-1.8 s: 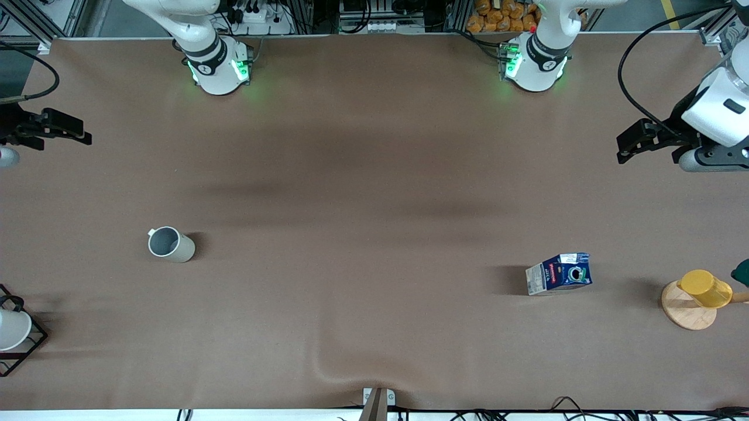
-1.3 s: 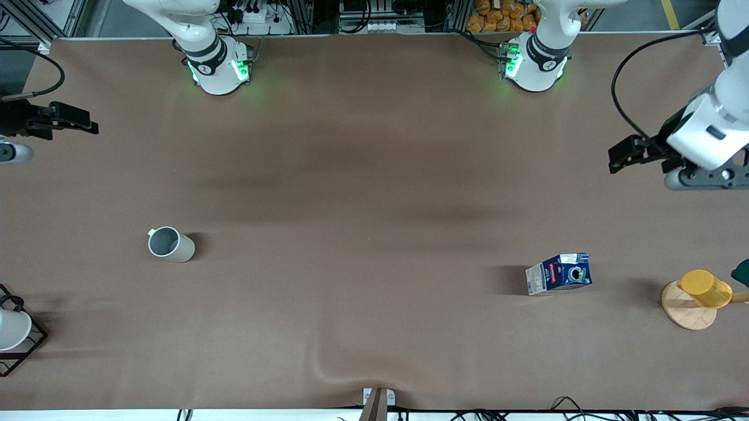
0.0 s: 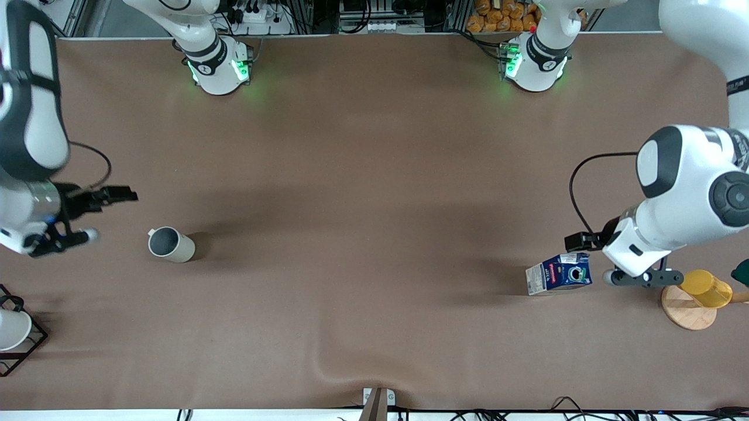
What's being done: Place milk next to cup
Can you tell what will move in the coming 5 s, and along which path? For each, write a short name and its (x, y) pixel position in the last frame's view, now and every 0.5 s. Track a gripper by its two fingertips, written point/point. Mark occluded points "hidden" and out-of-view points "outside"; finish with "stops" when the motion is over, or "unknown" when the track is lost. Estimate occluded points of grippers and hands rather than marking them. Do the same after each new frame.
grey cup: (171, 244) (171, 244) (171, 244) (170, 243) (168, 242) (166, 241) (169, 238) (181, 231) (204, 225) (278, 221) (359, 224)
robot's left gripper: (569, 249)/(608, 248) (565, 264)/(602, 263) (553, 268)/(590, 268) (552, 268)/(588, 268) (553, 269)/(589, 269) (554, 270)/(587, 269) (554, 270)/(582, 270) (556, 270)/(580, 270) stops
robot's right gripper: (100, 205)/(134, 195) (124, 244)/(153, 225) (128, 266)/(151, 239) (130, 270)/(152, 244) (139, 266)/(159, 241) (149, 257)/(154, 250) (152, 251)/(153, 250) (164, 242)/(165, 240) (186, 240)/(187, 238) (278, 236)/(279, 234) (341, 227)/(342, 226)

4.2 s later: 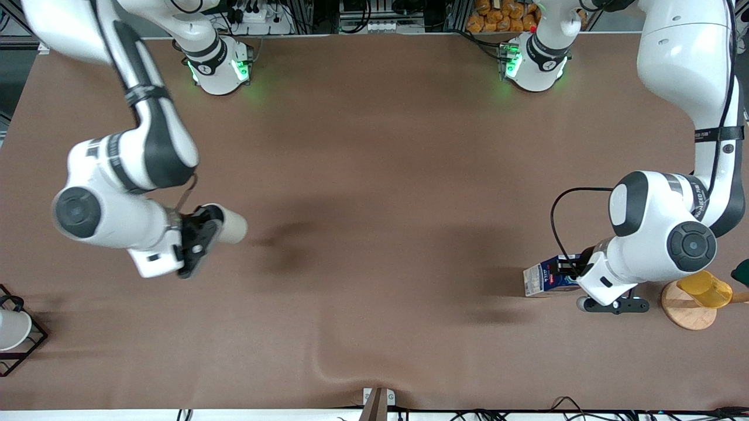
grey cup: (222, 223) (323, 219) (373, 232) (394, 246) (391, 251) (386, 257) stops
blue and white milk carton: (556, 275) (555, 276) (555, 277) (555, 279) (551, 278) (535, 272) (499, 256) (463, 240) (423, 225) (387, 212) (387, 211)
robot's left gripper: (553, 271)/(577, 271) (550, 272)/(575, 272) (552, 272)/(577, 273) (551, 272)/(577, 273) (550, 271)/(576, 272) (545, 269)/(571, 270) (525, 256)/(551, 259) (462, 229)/(488, 233) (395, 191)/(419, 193) (380, 202)/(404, 203) (379, 204)/(403, 205)
robot's right gripper: (211, 239)/(212, 237) (322, 227)/(323, 225) (356, 243)/(357, 242) (384, 252)/(385, 251) (369, 261)/(371, 259) (364, 264)/(376, 252) (341, 267)/(368, 244) (276, 255)/(309, 232) (261, 208)/(296, 181) (195, 198)/(237, 176) (143, 226)/(187, 210)

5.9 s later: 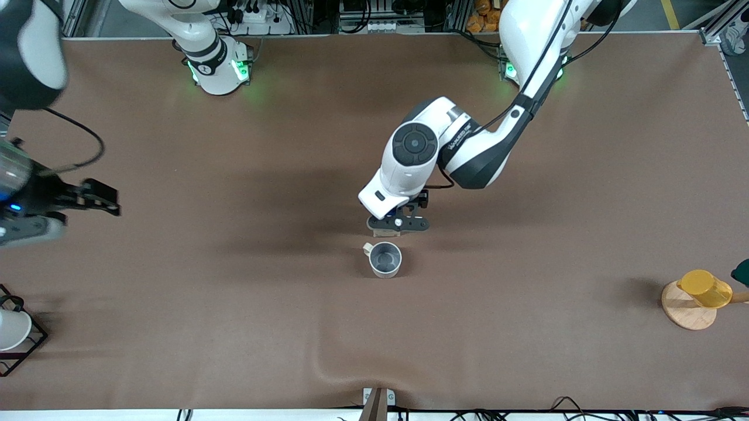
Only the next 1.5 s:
robot's left gripper: (372, 204)/(407, 206) (399, 209)/(440, 209) (504, 195)/(550, 191) (577, 178)/(626, 175)
robot's right gripper: (66, 220)/(115, 211) (5, 182)/(61, 177) (12, 131)/(67, 129) (20, 129)/(73, 127)

